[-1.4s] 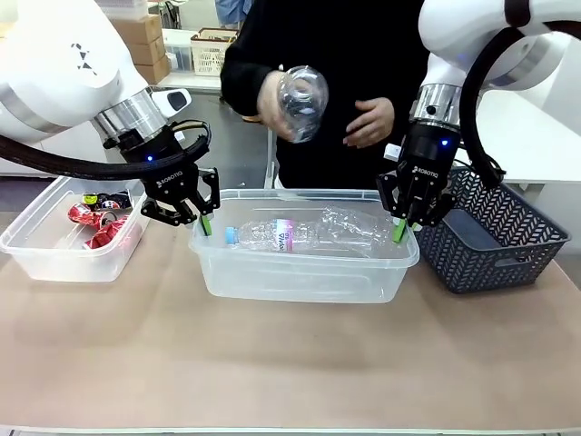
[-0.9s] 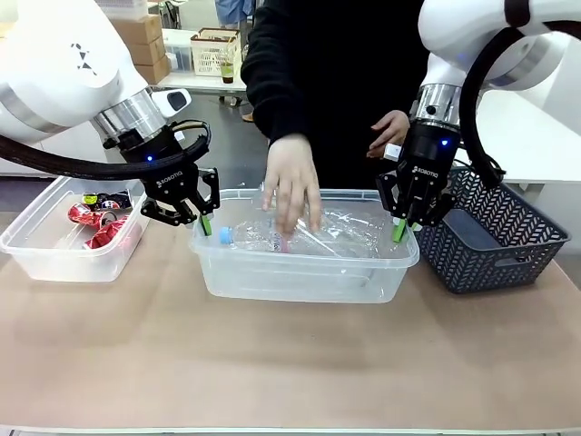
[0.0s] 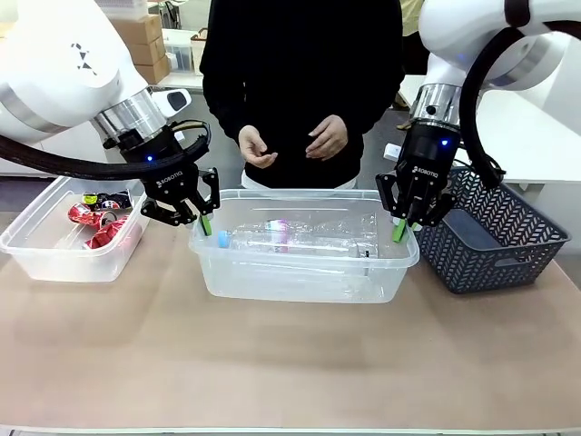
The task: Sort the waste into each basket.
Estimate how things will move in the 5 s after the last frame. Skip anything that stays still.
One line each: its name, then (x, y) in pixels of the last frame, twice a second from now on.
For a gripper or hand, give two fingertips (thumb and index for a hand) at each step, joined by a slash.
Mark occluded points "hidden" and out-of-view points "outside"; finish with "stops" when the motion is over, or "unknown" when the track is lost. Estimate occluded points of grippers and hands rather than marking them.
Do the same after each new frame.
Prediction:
clear plastic bin: (304, 245) (302, 239) (290, 213) (280, 201) (283, 200) (283, 200) (286, 194) (289, 196) (289, 196) (290, 193) (290, 183)
labelled plastic bottle with blue cap: (267, 237) (266, 231) (259, 204) (253, 192) (254, 192) (254, 192) (258, 187) (261, 189) (261, 189) (262, 187) (266, 176)
crumpled clear plastic bottle: (343, 234) (340, 228) (326, 202) (317, 193) (319, 192) (319, 192) (322, 187) (325, 189) (325, 189) (326, 187) (327, 178)
smooth clear bottle without label: (302, 243) (300, 237) (288, 211) (277, 201) (279, 200) (279, 200) (282, 195) (285, 197) (285, 197) (287, 198) (288, 190)
hand on the left: (266, 150)/(277, 154) (224, 144)/(255, 172) (218, 144)/(244, 183) (219, 152)/(240, 184) (221, 151)/(241, 183) (221, 151)/(241, 183) (218, 151)/(243, 179) (222, 152)/(246, 180) (222, 153)/(246, 180) (224, 151)/(248, 178) (221, 142)/(236, 169)
hand on the right: (310, 134)/(306, 151) (363, 139)/(341, 175) (360, 151)/(346, 187) (345, 161)/(336, 190) (346, 160)/(338, 189) (346, 160)/(338, 189) (344, 155)/(343, 182) (348, 157)/(346, 183) (348, 157)/(346, 183) (349, 155)/(347, 182) (354, 146)/(353, 174)
robot's left gripper: (211, 234)/(208, 235) (212, 234)/(208, 236) (210, 198)/(207, 200) (206, 190)/(203, 191) (209, 190)/(206, 191) (216, 186)/(197, 194) (216, 146)/(192, 158) (218, 121)/(183, 151) (219, 117)/(183, 146) (219, 106)/(184, 138) (143, 7)/(138, 82)
robot's right gripper: (399, 243)/(396, 242) (399, 243)/(396, 242) (371, 206)/(368, 205) (358, 203)/(355, 202) (361, 202)/(358, 201) (369, 202)/(351, 197) (376, 165)/(356, 155) (391, 164)/(360, 141) (392, 159)/(361, 135) (393, 148)/(365, 119) (512, 119)/(532, 46)

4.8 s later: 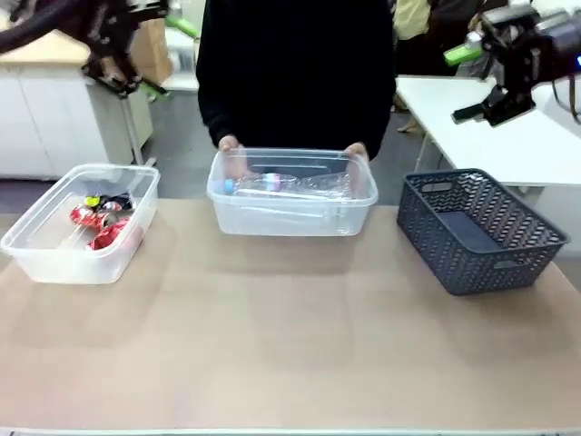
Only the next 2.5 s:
clear plastic bin: (292, 191) (288, 171) (257, 174) (200, 213) (192, 224) (192, 224)
labelled plastic bottle with blue cap: (263, 184) (271, 163) (270, 166) (234, 205) (223, 218) (227, 218)
crumpled clear plastic bottle: (327, 185) (328, 168) (261, 184) (214, 230) (208, 243) (210, 243)
smooth clear bottle without label: (290, 199) (285, 176) (233, 173) (196, 201) (188, 211) (192, 212)
hand on the left: (224, 149)/(250, 176) (215, 132)/(216, 159) (223, 138)/(221, 153) (212, 158)/(216, 163) (214, 166)/(203, 170) outside
hand on the right: (349, 153)/(348, 180) (361, 135)/(362, 164) (310, 144)/(315, 186) (319, 178)/(315, 190) (367, 199)/(371, 207) (360, 199)/(365, 208)
robot's left gripper: (190, 37)/(166, 92) (94, 32)/(113, 114) (106, 21)/(117, 101) stops
robot's right gripper: (452, 117)/(446, 61) (564, 136)/outside (548, 136)/(579, 59) (552, 135)/outside stops

